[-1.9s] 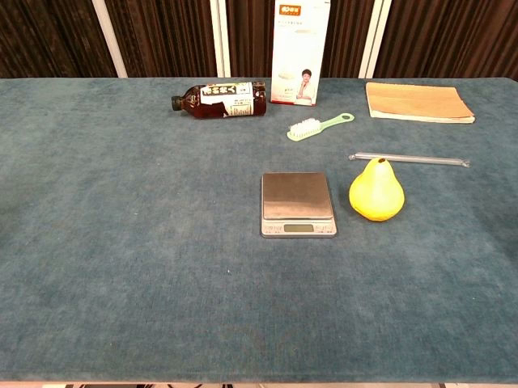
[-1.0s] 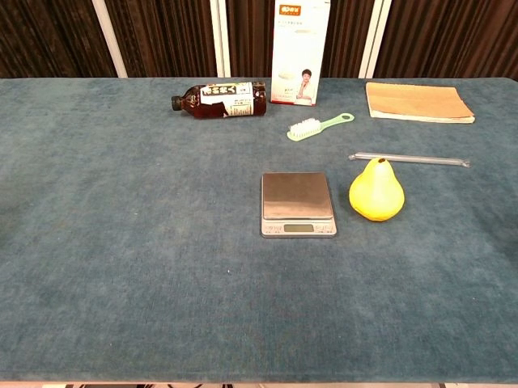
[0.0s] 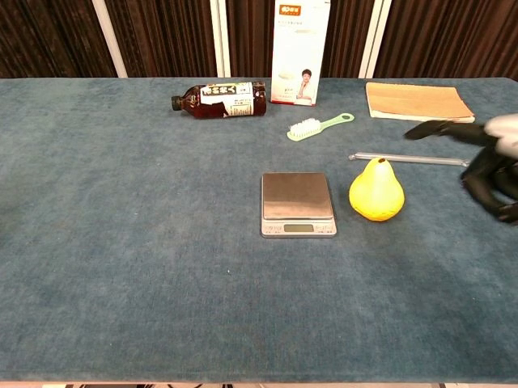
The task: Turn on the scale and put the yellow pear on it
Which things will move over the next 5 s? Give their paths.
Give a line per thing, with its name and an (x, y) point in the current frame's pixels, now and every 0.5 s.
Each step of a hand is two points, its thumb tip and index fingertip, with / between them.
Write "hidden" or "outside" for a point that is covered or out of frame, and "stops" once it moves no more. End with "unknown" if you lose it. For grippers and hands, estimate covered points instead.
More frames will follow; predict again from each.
five-fingered robot hand: (503, 216)/(406, 136) (395, 259)/(317, 185) (341, 278)/(275, 210) (324, 282)/(264, 218) (317, 284)/(262, 222) (320, 286)/(266, 227) (322, 285)/(268, 228) (322, 286)/(269, 229) (320, 287)/(268, 229) (316, 281)/(265, 226) (303, 203)/(270, 138)

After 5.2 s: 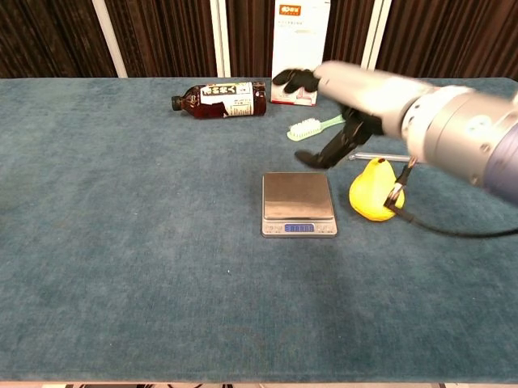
yellow pear: (376, 192) (376, 192) (376, 192) (375, 194) (367, 182) (343, 163) (308, 162) (297, 172) stops
five-fingered robot hand: (296, 154)/(274, 81) (353, 158)/(335, 92) (374, 188)/(362, 133) (374, 206)/(363, 152) (362, 196)/(352, 158) (338, 178)/(332, 139) (302, 177)/(302, 131) (290, 188)/(291, 140) (287, 194)/(284, 124) (374, 146)/(363, 53) outside

